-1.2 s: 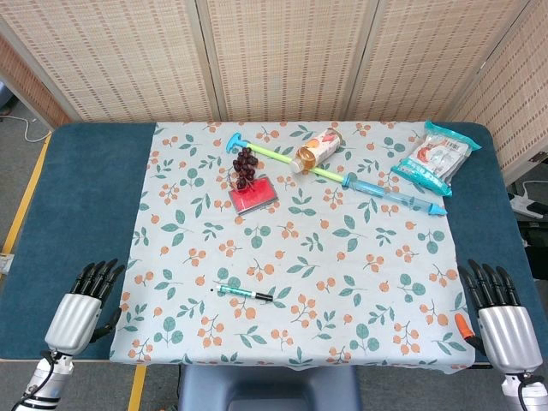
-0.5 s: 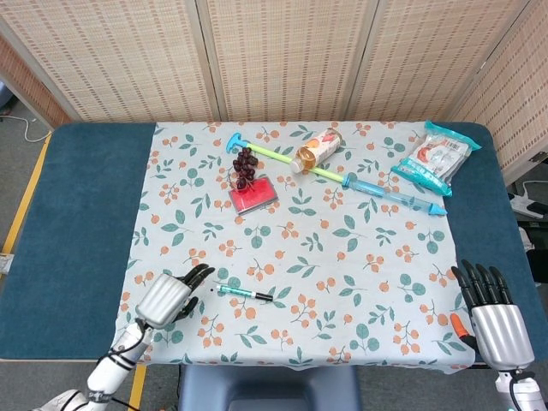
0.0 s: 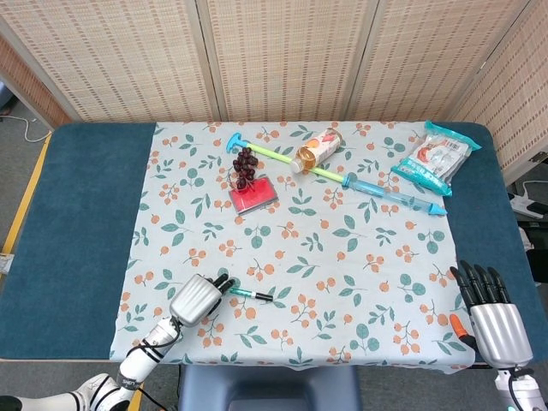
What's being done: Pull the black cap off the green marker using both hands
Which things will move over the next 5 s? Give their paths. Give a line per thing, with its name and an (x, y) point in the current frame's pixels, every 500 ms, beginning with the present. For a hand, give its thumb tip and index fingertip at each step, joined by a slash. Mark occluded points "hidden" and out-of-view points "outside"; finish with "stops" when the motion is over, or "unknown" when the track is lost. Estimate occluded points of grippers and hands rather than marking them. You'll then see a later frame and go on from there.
green marker: (240, 292) (241, 295) (241, 295) (232, 289) (238, 281) (246, 279) (253, 282) (256, 282) stops
black marker cap: (264, 297) (265, 295) (265, 300) (256, 290) (262, 279) (271, 277) (278, 281) stops
left robot hand: (220, 299)/(235, 281) (225, 300)/(237, 287) (227, 298)/(238, 284) (223, 293)/(230, 280) (226, 286)/(233, 270) (233, 285)/(240, 268) (240, 287)/(248, 271) (243, 288)/(251, 271) (244, 286)/(251, 268) stops
right robot hand: (452, 315)/(451, 267) (451, 317)/(450, 269) (449, 318)/(448, 270) (385, 307)/(375, 265) (314, 297)/(304, 266) (283, 292)/(276, 270) (281, 290)/(276, 273) stops

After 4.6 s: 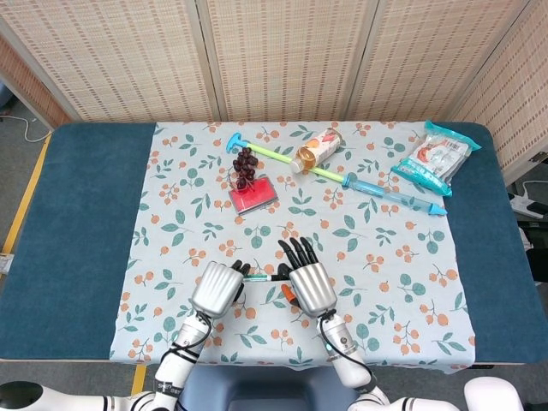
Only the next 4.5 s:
green marker: (255, 277) (256, 278) (258, 281) (259, 281) (258, 280) (256, 277) (248, 274) (241, 276) stops
black marker cap: (280, 277) (281, 278) (283, 282) (283, 282) (284, 280) (285, 279) (295, 277) (294, 270) (289, 264) (288, 263)
left robot hand: (242, 283)/(248, 266) (244, 283)/(250, 266) (245, 285)/(251, 268) (246, 286)/(252, 269) (244, 285)/(250, 268) (242, 283)/(248, 265) (235, 279)/(240, 262) (231, 282)/(236, 264) (225, 286)/(235, 257) (220, 287)/(232, 248)
right robot hand: (283, 285)/(280, 273) (283, 287)/(278, 272) (282, 286)/(279, 276) (282, 285)/(279, 277) (283, 284)/(280, 275) (284, 283)/(283, 274) (294, 282)/(293, 273) (302, 280)/(296, 258) (321, 283)/(310, 249) (337, 289)/(325, 250)

